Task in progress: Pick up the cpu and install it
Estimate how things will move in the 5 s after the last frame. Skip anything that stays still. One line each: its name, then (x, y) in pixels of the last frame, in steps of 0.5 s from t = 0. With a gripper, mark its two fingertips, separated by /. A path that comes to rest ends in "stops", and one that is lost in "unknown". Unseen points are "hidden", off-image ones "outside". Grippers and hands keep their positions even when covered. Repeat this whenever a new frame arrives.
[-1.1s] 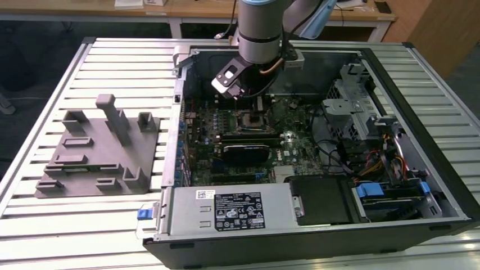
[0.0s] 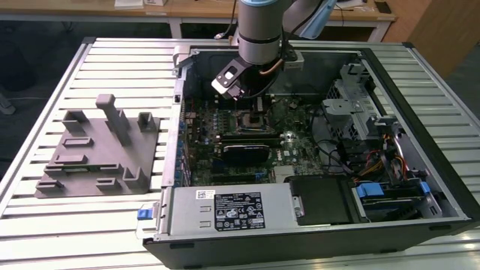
gripper: (254, 126)/(254, 126) (254, 126)/(254, 126) (255, 123)/(255, 123) (255, 119)/(255, 119) (256, 114)/(256, 114) (257, 111)/(257, 110) (257, 109)/(257, 109) (257, 109)/(257, 109) (258, 109)/(258, 109) stops

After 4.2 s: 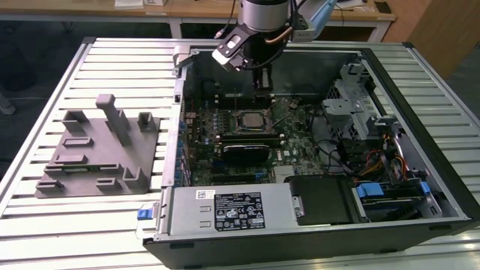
gripper: (259, 109)/(259, 109) (260, 109)/(260, 109) (262, 109)/(262, 109) (264, 109)/(264, 109) (267, 109)/(267, 109) (269, 109)/(269, 109) (271, 109)/(271, 108) (273, 109)/(273, 108) (278, 108)/(278, 108) (282, 108)/(282, 108) (286, 108)/(286, 108)

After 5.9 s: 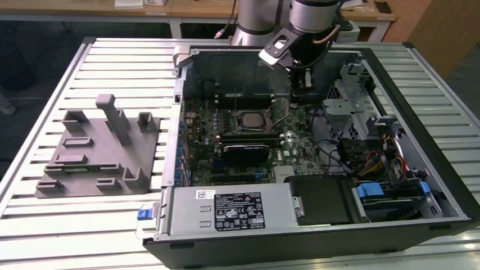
metal CPU socket retention frame: (279, 113) (279, 113) (279, 113) (279, 113) (279, 113) (279, 113) (279, 113) (278, 112) (276, 111) (270, 113) (265, 115)
gripper: (293, 108)/(293, 108) (296, 108)/(296, 107) (296, 109)/(296, 109) (295, 112)/(295, 111) (295, 113)/(295, 113) (295, 114)/(295, 114) (294, 114)/(294, 114) (291, 114)/(291, 114) (287, 114)/(287, 114) (282, 115)/(282, 114) (276, 115)/(276, 115)

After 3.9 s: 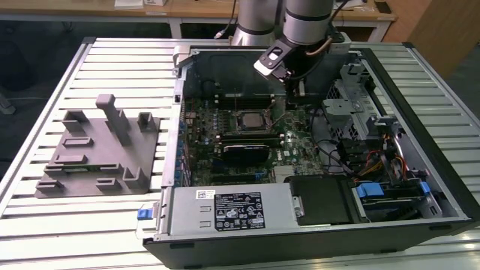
metal CPU socket retention frame: (277, 111) (271, 113) (266, 115) (260, 117) (255, 119) stops
gripper: (288, 114)/(288, 114) (284, 114)/(283, 114) (277, 115)/(277, 115) (271, 115)/(271, 115) (268, 115)/(268, 115) (264, 116)/(264, 116) (261, 117)/(261, 117) (260, 118)/(260, 118) (259, 118)/(259, 118) (258, 118)/(258, 118) (255, 118)/(255, 118)

